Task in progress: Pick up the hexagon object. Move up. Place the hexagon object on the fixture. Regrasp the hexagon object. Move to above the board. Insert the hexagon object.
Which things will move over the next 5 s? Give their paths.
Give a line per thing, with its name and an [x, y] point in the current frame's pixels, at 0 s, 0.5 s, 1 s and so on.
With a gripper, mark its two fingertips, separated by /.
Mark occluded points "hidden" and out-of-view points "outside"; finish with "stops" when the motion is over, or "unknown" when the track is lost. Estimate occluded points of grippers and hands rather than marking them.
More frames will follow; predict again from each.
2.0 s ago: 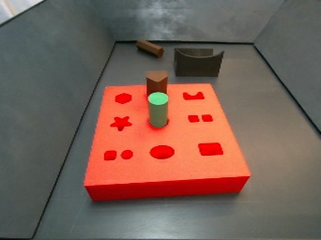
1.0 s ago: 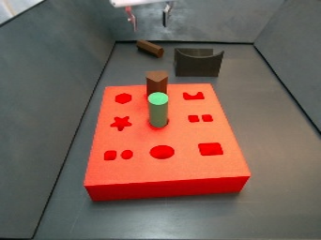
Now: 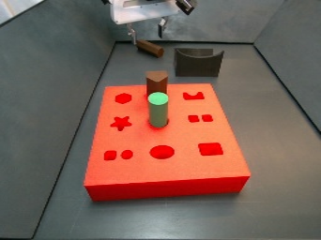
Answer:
brown hexagonal peg: [150, 49] [150, 49] [150, 49] [150, 49] [150, 48] [149, 47] [149, 38] [149, 26] [149, 13] [150, 0] hidden
gripper: [160, 38]/[137, 44] [157, 41]/[135, 47] [158, 48]/[138, 55] [156, 50]/[144, 54] [154, 50]/[145, 53] [153, 49]/[145, 52] [154, 40]/[145, 43] [155, 28]/[145, 31] [155, 16]/[145, 19] [154, 2]/[144, 4] outside

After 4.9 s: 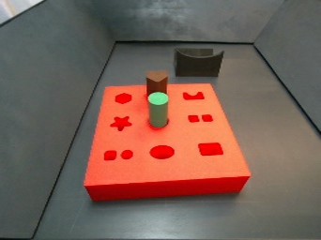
brown hexagonal peg: hidden [168, 0] [181, 3] [194, 2] [204, 1] [203, 1] [202, 1] [200, 19] [200, 43] [198, 53] [198, 53]
gripper: outside outside/[160, 1] [189, 5]/[174, 6] [203, 6]/[188, 7] [212, 6]/[197, 8] [212, 6]/[197, 7] [213, 6]/[197, 7] [208, 26]/[194, 26] [207, 50]/[193, 49] [216, 56]/[186, 55] [220, 35]/[189, 33]

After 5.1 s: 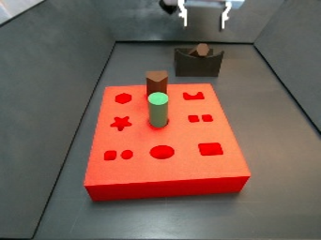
gripper: [221, 30]/[189, 28] [229, 10]/[193, 6] [230, 3]/outside [229, 3]/outside [227, 2]/outside outside outside [221, 3]/[186, 1] [214, 30]/[183, 29] [211, 49]/[182, 49] [205, 50]/[192, 50]

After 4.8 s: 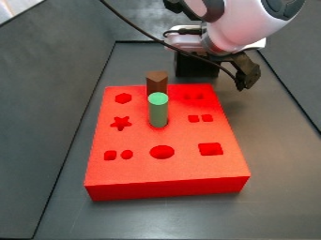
brown hexagonal peg: hidden [200, 33] [200, 15] [197, 0] [186, 0] [167, 0] [152, 0] [133, 0] [113, 12] [114, 36] [120, 60]
gripper: [206, 54]/[189, 54] [206, 36]/[192, 36] [208, 10]/[193, 9] outside outside outside outside outside outside [137, 33]/[115, 31] [132, 52]/[111, 50]

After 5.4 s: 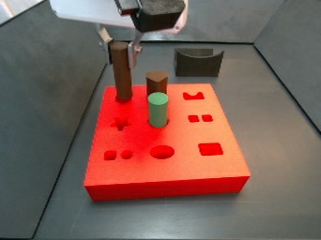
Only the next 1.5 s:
brown hexagonal peg: [122, 72] [120, 75] [119, 79] [117, 83]
gripper: [134, 66]/[115, 63] [134, 72]/[115, 69] [133, 70]/[115, 66] [129, 85]/[112, 80]

